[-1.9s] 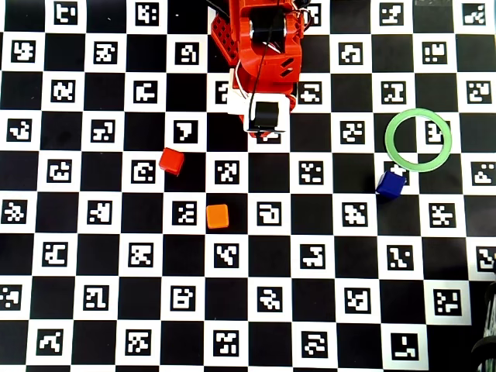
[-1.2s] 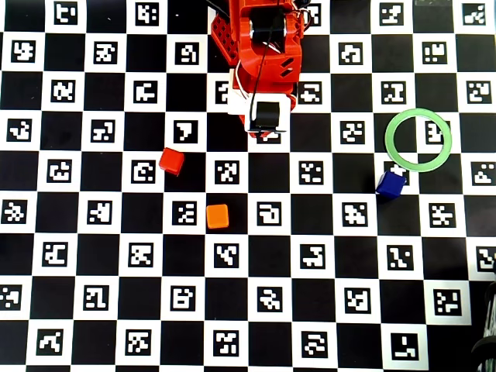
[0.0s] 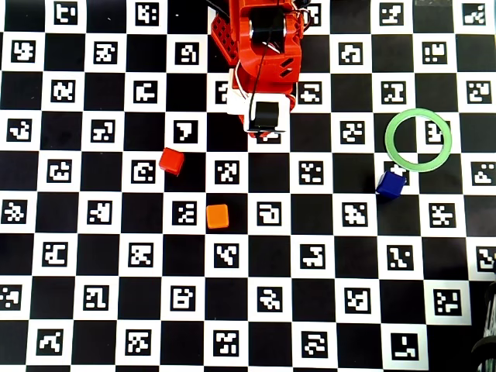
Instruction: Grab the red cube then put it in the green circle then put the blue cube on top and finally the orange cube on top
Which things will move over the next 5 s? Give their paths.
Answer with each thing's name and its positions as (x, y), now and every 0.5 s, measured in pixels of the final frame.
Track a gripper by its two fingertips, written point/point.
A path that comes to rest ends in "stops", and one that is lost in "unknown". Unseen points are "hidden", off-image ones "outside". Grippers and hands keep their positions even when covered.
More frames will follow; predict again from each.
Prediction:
red robot gripper: (261, 135)/(259, 130) (261, 135)/(255, 130) (257, 122)/(250, 114) (208, 160)/(215, 112) (182, 172)/(187, 122) (171, 193)/(176, 144) (168, 200)/(174, 151) (164, 201)/(174, 152) (159, 200)/(175, 152) (162, 188)/(175, 152) (165, 175)/(175, 151)

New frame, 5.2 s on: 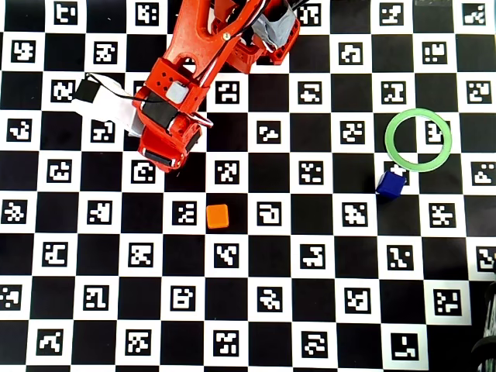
red cube: hidden hidden hidden (408, 140) (416, 138) (421, 138) (417, 139) (419, 135) (419, 134) hidden hidden
red robot gripper: (167, 170)/(175, 151) (258, 163)/(265, 143) (350, 157)/(354, 134) (408, 153)/(410, 129) (415, 151)/(417, 127) (420, 150)/(422, 127) (417, 151)/(419, 128) (419, 150)/(420, 123) (426, 158)/(426, 119) (430, 180)/(425, 131) (413, 212)/(407, 155)

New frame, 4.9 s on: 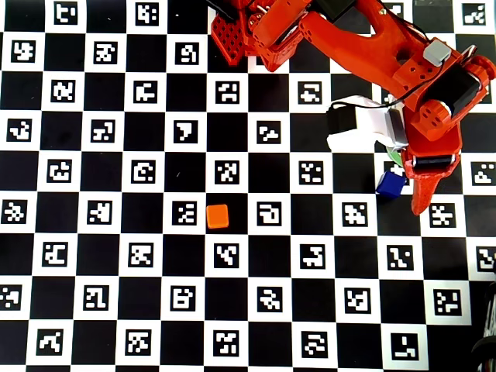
blue cube: (391, 184) (391, 184) (391, 184) (391, 184) (391, 184) (391, 184) hidden hidden hidden (422, 125) (436, 114)
red robot gripper: (417, 214)/(409, 155) (398, 204)/(400, 157) (405, 214)/(403, 166) (396, 222)/(397, 175) (386, 225)/(396, 175) (376, 222)/(395, 175) (377, 212)/(393, 177) (377, 199)/(387, 179) (383, 181)/(391, 157) (421, 138)/(423, 114) (436, 127)/(436, 103)

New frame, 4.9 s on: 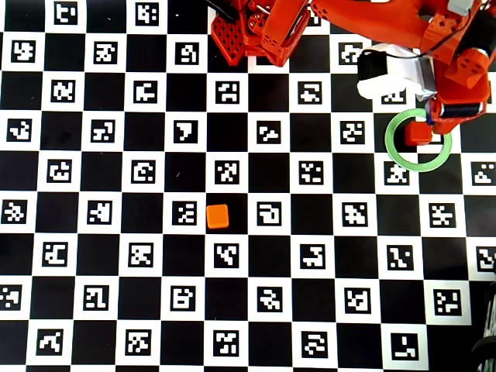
blue cube: (437, 113) (433, 118) (429, 123) (427, 126) stops
red robot gripper: (437, 126)/(437, 102) (433, 131)/(433, 107) (428, 135)/(429, 112) (426, 138)/(428, 115) (425, 141)/(426, 117) (423, 145)/(425, 117) (419, 153)/(425, 116) (416, 161)/(425, 115) (347, 188)/(357, 140) (278, 215)/(288, 165) (208, 242)/(219, 191)

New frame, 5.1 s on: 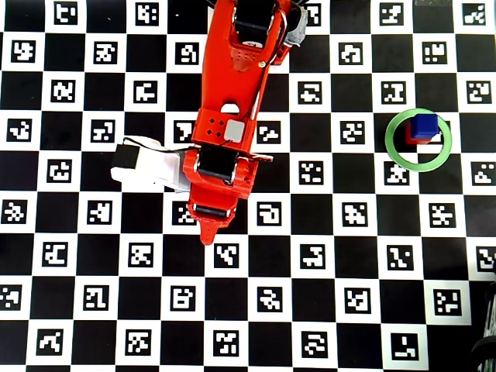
orange cube: (218, 216) hidden hidden hidden hidden hidden hidden hidden (399, 133) (419, 126) (434, 120)
red robot gripper: (207, 244)/(218, 194) (206, 249)/(217, 200) (212, 257)/(215, 205) (220, 257)/(216, 206) (223, 246)/(217, 207) (231, 222)/(227, 199) (255, 202)/(255, 179) (320, 175)/(323, 150) (399, 147)/(402, 121) (419, 140)/(420, 114) (435, 134)/(434, 109)

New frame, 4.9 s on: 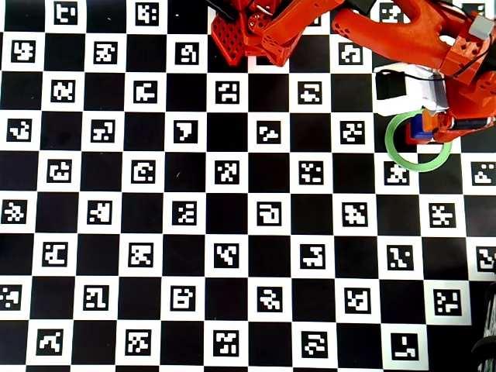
red robot gripper: (436, 134)/(435, 109) (432, 134)/(433, 109) (429, 133)/(432, 109) (434, 134)/(437, 108) (439, 133)/(441, 107) (436, 134)/(438, 109) (433, 135)/(435, 109) (432, 135)/(433, 109) (430, 148)/(433, 109) (441, 150)/(439, 100) (437, 174)/(425, 111)

